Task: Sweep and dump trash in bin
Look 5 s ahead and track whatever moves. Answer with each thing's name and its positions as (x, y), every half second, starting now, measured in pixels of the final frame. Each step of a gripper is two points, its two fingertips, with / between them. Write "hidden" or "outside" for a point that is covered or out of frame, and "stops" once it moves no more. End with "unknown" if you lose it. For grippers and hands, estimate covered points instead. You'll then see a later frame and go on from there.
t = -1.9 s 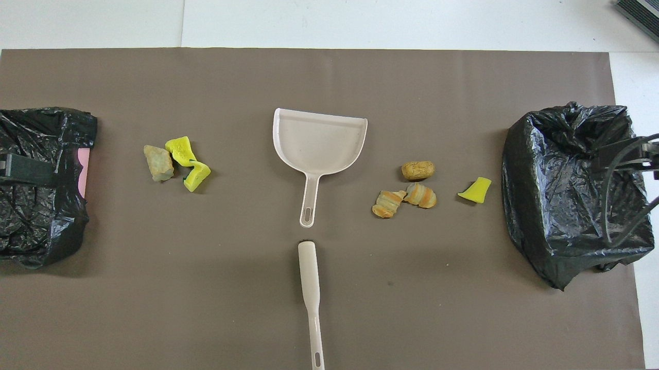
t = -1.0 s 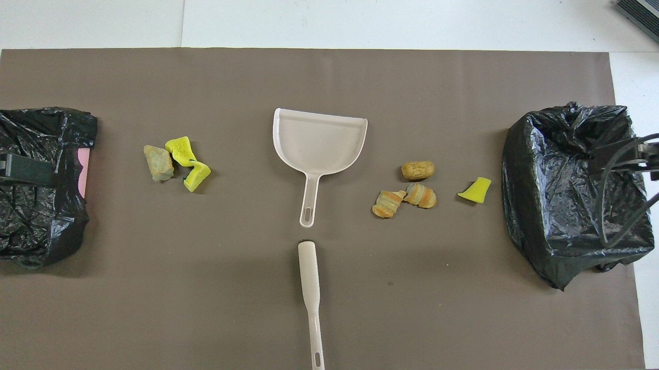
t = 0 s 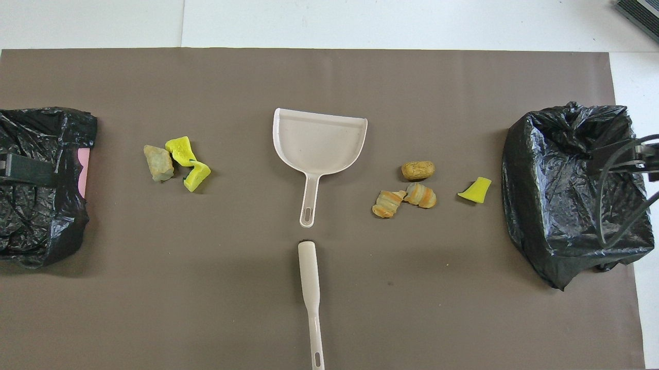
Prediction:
robot's right gripper: (650, 173)/(592, 168) (639, 174)/(582, 171) (639, 175)/(582, 172) (639, 175)/(581, 172) (638, 176)/(581, 173) (638, 178)/(581, 174) (638, 178)/(581, 175) (633, 181)/(576, 178) (572, 172)/(518, 173) (509, 156)/(459, 155) (415, 160)/(372, 154)

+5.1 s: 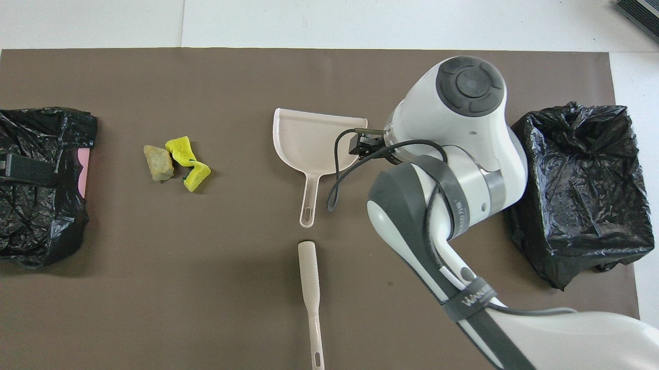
beige dustpan: (318, 154) (318, 154) (318, 154) (318, 154) (322, 152) (331, 138) (360, 118) (371, 119) (384, 142) (387, 154) (383, 158)
robot's left gripper: (53, 182)/outside (53, 182)/outside (53, 182)/outside (53, 182)/outside (53, 182)/outside (53, 182)/outside (53, 182)/outside (53, 182)/outside (53, 182)/outside (53, 182)/outside (82, 191)/(21, 192)
robot's right gripper: (404, 162)/(361, 155) (351, 181)/(312, 173) (335, 190)/(297, 185) (329, 194)/(298, 191) (324, 190)/(312, 189) (334, 176)/(321, 175) (384, 158)/(369, 160) (414, 155)/(401, 163) (438, 157)/(432, 169) (442, 161)/(437, 174) (435, 166)/(431, 179)

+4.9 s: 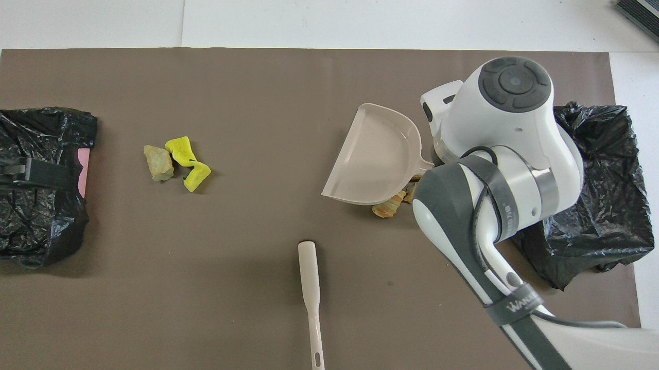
beige dustpan: (384, 157) (377, 161) (387, 169) (392, 174) (392, 177) (389, 176) (380, 175) (361, 177) (317, 191) stops
beige hand brush: (311, 305) (311, 305) (311, 305) (311, 305) (311, 305) (288, 294) (228, 263) (163, 229) (99, 179) (121, 155) (151, 173)
pale bread chunk: (158, 162) (158, 162) (158, 162) (158, 162) (158, 162) (158, 162) (158, 162) (158, 162) (158, 162) (159, 163) (176, 176)
yellow sponge scrap: (180, 150) (180, 150) (180, 150) (180, 150) (180, 150) (180, 150) (180, 150) (180, 150) (180, 150) (181, 151) (193, 157)
robot's left gripper: (70, 186)/(8, 187) (212, 240)/(159, 244) (305, 291)/(261, 295) (326, 321)/(287, 322) (338, 338)/(298, 337) (322, 333)/(309, 333) (290, 308)/(278, 308) (169, 267)/(156, 268) (103, 218)/(89, 218) (117, 186)/(106, 184) (153, 206)/(142, 204)
robot's right gripper: (438, 165)/(433, 178) (430, 172)/(424, 185) (440, 177)/(436, 190) (446, 182)/(442, 195) (446, 184)/(442, 197) (447, 184)/(443, 197) (446, 184)/(442, 197) (412, 185)/(408, 198) (366, 196)/(363, 209) stops

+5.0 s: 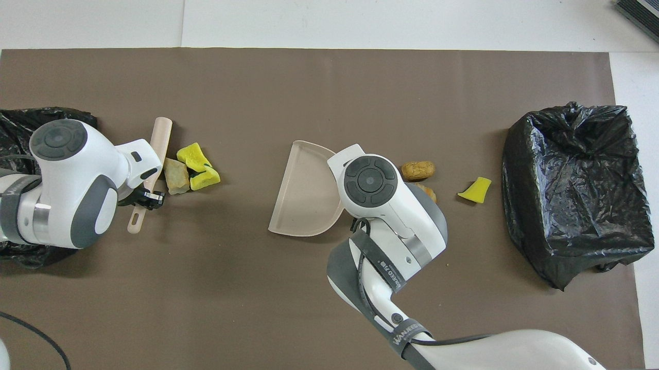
beige dustpan: (316, 190) (316, 190) (316, 190) (317, 191) (322, 197) (322, 197) (322, 197) (324, 196) (349, 181) (401, 167) (476, 158)
beige hand brush: (151, 173) (210, 192) (248, 203) (258, 200) (200, 238) (233, 239) (272, 243) (296, 245) (252, 243) (289, 286) (301, 294)
pale bread chunk: (176, 176) (223, 196) hidden hidden (246, 212) (253, 211) (283, 213) (299, 212) (323, 197) (370, 184) (441, 177)
yellow sponge scrap: (193, 157) (237, 172) (278, 185) (304, 183) (307, 190) (307, 190) (308, 190) (318, 187) (345, 172) (394, 157) (465, 147)
yellow sponge scrap: (205, 179) (253, 191) (282, 207) (305, 209) (311, 215) (311, 215) (313, 216) (322, 217) (347, 202) (396, 189) (470, 181)
robot's left gripper: (153, 206)/(142, 204) (215, 224)/(205, 223) (256, 237)/(246, 236) (265, 228)/(254, 229) (216, 265)/(204, 269) (245, 266)/(234, 268) (284, 274)/(273, 275) (306, 278)/(295, 278) (266, 275)/(254, 277) (304, 319)/(292, 321) (317, 327)/(305, 328)
robot's right gripper: (365, 196)/(362, 208) (366, 196)/(363, 209) (365, 196)/(362, 209) (367, 195)/(364, 208) (370, 192)/(370, 204) (370, 191)/(370, 204) (370, 191)/(369, 204) (370, 191)/(370, 204) (399, 179)/(397, 192) (454, 162)/(453, 176) (526, 150)/(526, 164)

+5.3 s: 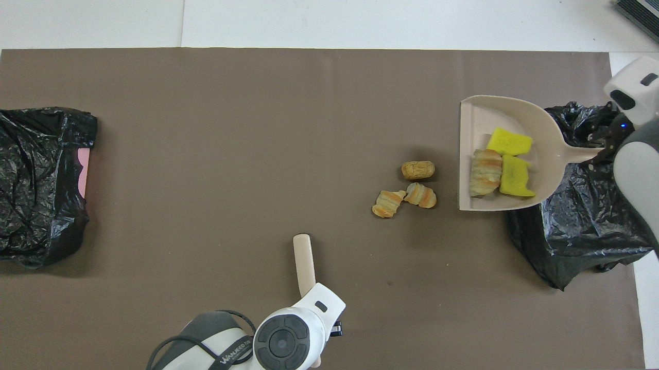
beige dustpan: (522, 153) (599, 169) (628, 174) (652, 179) (658, 185) (644, 179) (613, 163) (547, 141) (474, 142) (406, 143) (347, 144)
pale bread chunk: (485, 173) (561, 189) (558, 205) (556, 217) (556, 217) (556, 217) (556, 217) (556, 217) hidden hidden (556, 217)
yellow sponge scrap: (510, 142) (583, 156) (603, 160) (606, 163) (576, 161) (582, 161) hidden (582, 161) hidden hidden (582, 161)
yellow sponge scrap: (516, 176) (595, 189) (610, 193) (611, 197) (579, 203) (580, 208) (580, 208) (580, 208) hidden hidden (580, 208)
robot's left gripper: (320, 327)/(309, 328) (324, 322)/(297, 326) (295, 261)/(257, 273) (231, 232)/(193, 244) (175, 223)/(137, 232) (114, 213)/(69, 219) (67, 204)/(10, 210) (52, 203)/outside (52, 202)/outside (50, 206)/outside (63, 206)/(2, 210)
robot's right gripper: (583, 147)/(584, 162) outside outside outside outside outside outside (610, 177)/(599, 189) (513, 187)/(499, 192) (423, 191)/(409, 192) (347, 186)/(333, 185)

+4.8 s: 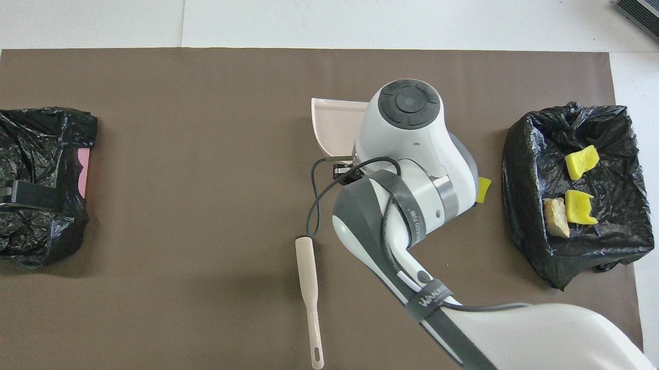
beige dustpan: (359, 144) (318, 146) (313, 148) stops
beige hand brush: (309, 301) (309, 301) (309, 301) (309, 301) (309, 301) (309, 301) (309, 301) (310, 300) (328, 280) (377, 265) (437, 239)
robot's left gripper: (58, 206)/outside (62, 203)/(0, 207) (62, 203)/(0, 207) (60, 203)/outside (56, 203)/outside (65, 180)/(4, 183) (151, 137)/(98, 142) (234, 141)/(188, 143) (312, 159)/(271, 160) (323, 180)/(284, 180) (326, 197)/(297, 195)
robot's right gripper: (370, 186)/(356, 185) (318, 184)/(305, 183) (327, 177)/(290, 175) (330, 219)/(289, 220) (334, 287)/(293, 291) (345, 328)/(304, 332) (337, 331)/(298, 337) (324, 329)/(310, 331) (335, 304)/(324, 305) (373, 304)/(361, 303) (441, 270)/(429, 268)

